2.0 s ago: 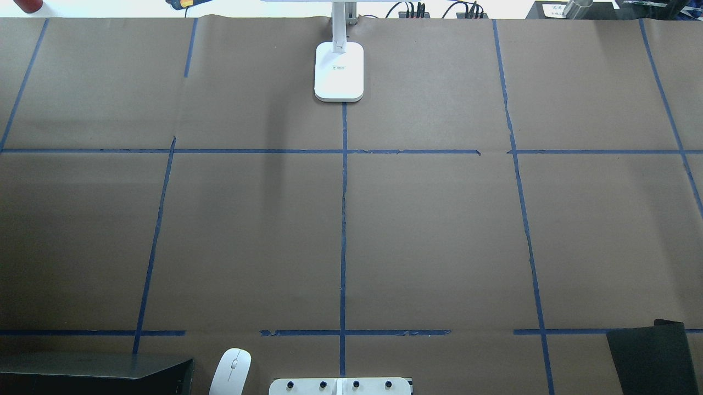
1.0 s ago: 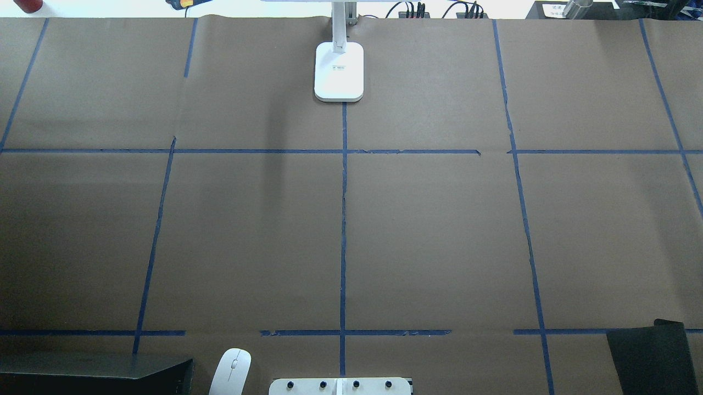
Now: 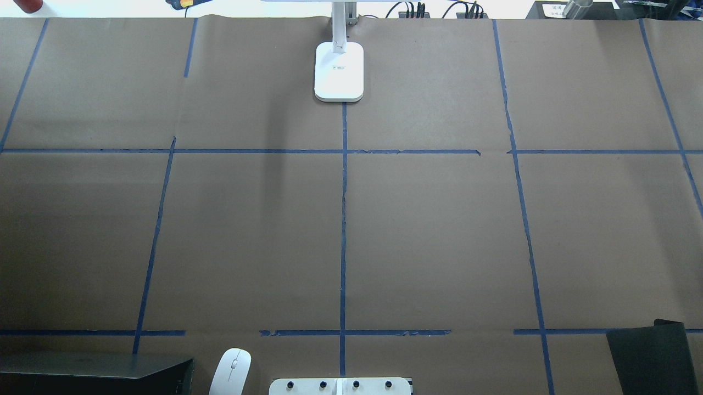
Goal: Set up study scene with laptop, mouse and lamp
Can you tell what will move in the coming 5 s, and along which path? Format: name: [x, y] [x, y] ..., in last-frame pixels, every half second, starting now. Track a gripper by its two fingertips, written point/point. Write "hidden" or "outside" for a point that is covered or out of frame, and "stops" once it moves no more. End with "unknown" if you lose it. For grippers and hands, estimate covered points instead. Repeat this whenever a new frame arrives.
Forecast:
robot's left gripper: outside outside outside outside outside/[25, 247] outside/[44, 279] outside/[35, 316] outside/[36, 332] outside/[43, 350] outside/[55, 352] [38, 386]/[50, 359]

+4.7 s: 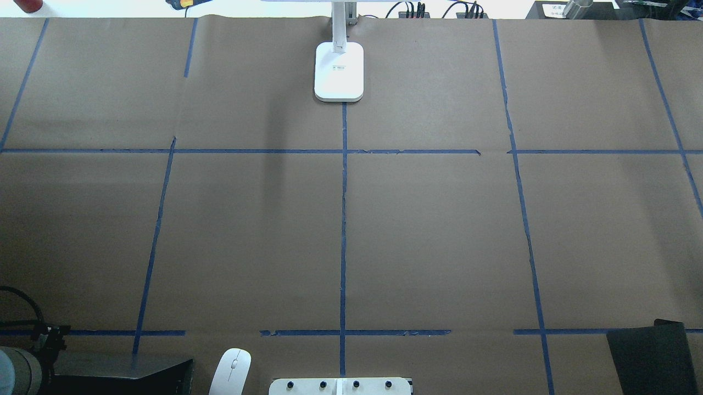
gray laptop: [94, 377] [101, 383] [92, 364] [99, 312] [148, 235] [223, 197] [290, 178] [316, 173] [322, 173] [329, 173] [330, 173]
robot's left gripper: outside/[56, 353] [40, 363]/[43, 356] [21, 319]/[22, 316] [23, 249]/[23, 246] [98, 167]/[98, 165] [189, 134]/[190, 132] [276, 115]/[276, 113] [317, 118]/[316, 116] [322, 125]/[321, 109] [312, 140]/[318, 94] [240, 185]/[267, 138]

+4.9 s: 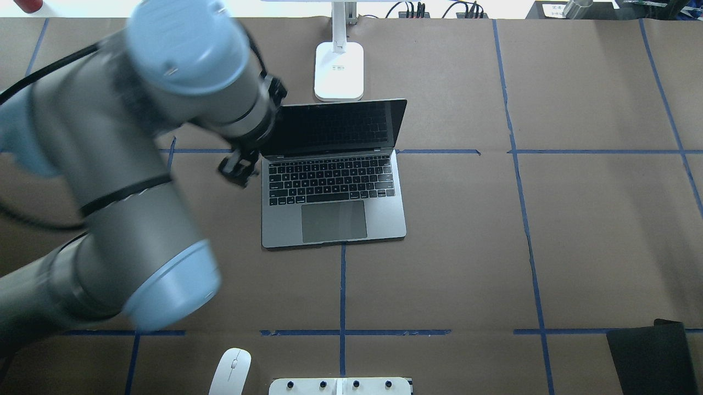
black mouse pad: [654, 364] [654, 364] [654, 364] [654, 364] [654, 364] [654, 364] [654, 364] [654, 364] [656, 364] [635, 359] [610, 347]
robot's left gripper: [257, 170]/[278, 122] [224, 229]/[267, 193] [234, 255]/[283, 230] [227, 283]/[278, 269] [228, 297]/[280, 288] [227, 298]/[280, 290] [227, 299]/[280, 290] [227, 299]/[280, 290] [226, 299]/[279, 290] [219, 300]/[272, 291] [204, 303]/[256, 295]
robot's right gripper: outside outside [677, 185]/outside [667, 234]/outside [659, 285]/outside [652, 320]/[697, 327] [660, 335]/outside [666, 340]/outside [685, 344]/[686, 344] [673, 341]/[674, 342] [641, 323]/[641, 323]

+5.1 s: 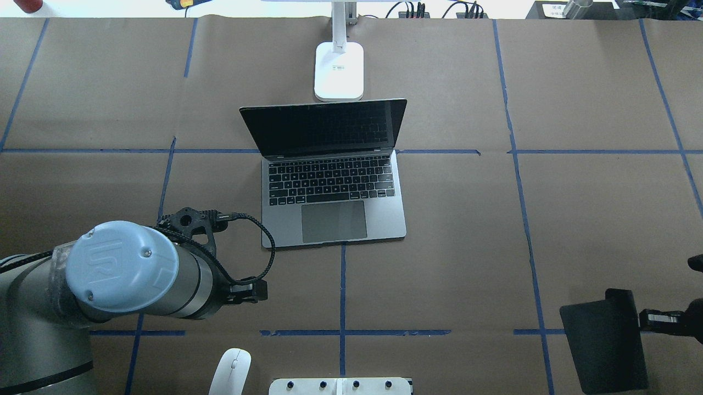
black mouse pad: [606, 343] [575, 293] [567, 278] [503, 235] [452, 211] [452, 208] [451, 204] [454, 200] stops
robot's left gripper: [203, 303]/[255, 296] [195, 311]/[247, 305] [188, 313]/[241, 308] [186, 314]/[238, 308] [187, 314]/[239, 308] [187, 313]/[239, 308] [187, 313]/[239, 308] [182, 318]/[234, 316] [189, 346]/[239, 350] [205, 364]/[251, 371] [207, 370]/[252, 377]
robot's right gripper: [637, 318]/[638, 318] [601, 270]/[601, 270] [551, 224]/[552, 224] [494, 190]/[495, 190] [466, 179]/[466, 179] [469, 180]/[470, 180] [466, 176]/[467, 176] [461, 163]/[486, 164] [480, 136]/[521, 142] [522, 115]/[565, 116] [553, 103]/[598, 98]

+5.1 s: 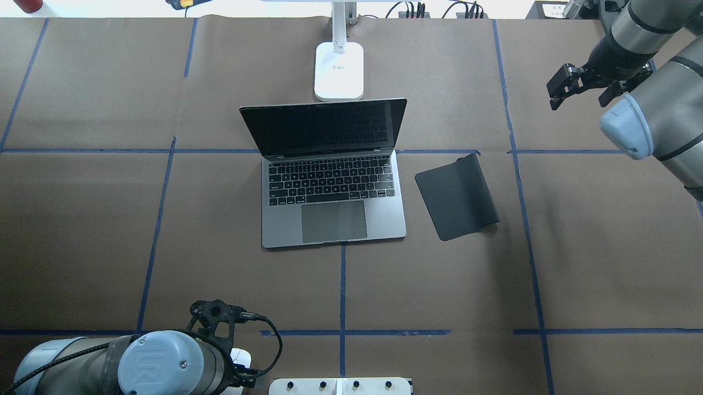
white computer mouse: [230, 374] [230, 374] [231, 356] [233, 339] [253, 313] [320, 270] [391, 229] [445, 208] [450, 199] [450, 195] [449, 193]
robot's left gripper: [207, 370]/[253, 377] [214, 370]/[257, 377] [221, 368]/[251, 373] [212, 352]/[243, 356] [245, 297]/[276, 301] [323, 249]/[351, 251] [383, 216]/[411, 215] [431, 200]/[459, 197] [437, 190]/[464, 186] [436, 188]/[462, 182] [430, 189]/[470, 179]
robot's right gripper: [553, 103]/[599, 98] [555, 102]/[600, 98] [555, 102]/[600, 97] [562, 103]/[607, 98] [623, 126]/[668, 116] outside outside outside outside stops

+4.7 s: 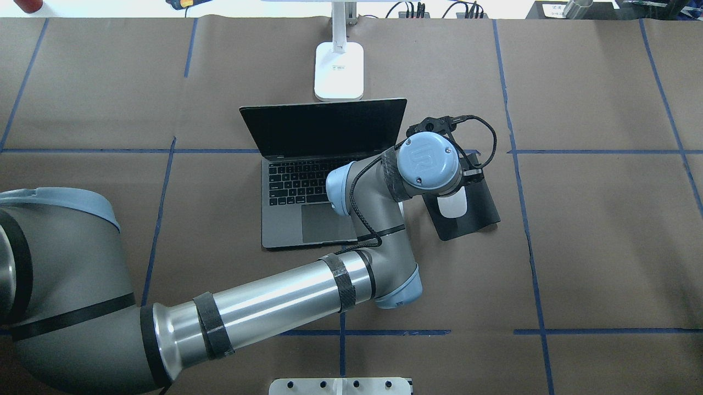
robot's left gripper: [434, 188]/[465, 181] [431, 188]/[471, 177] [422, 191]/[463, 180] [363, 209]/[407, 199] [250, 205]/[298, 203] [131, 177]/[177, 183] outside/[43, 143] outside outside outside outside

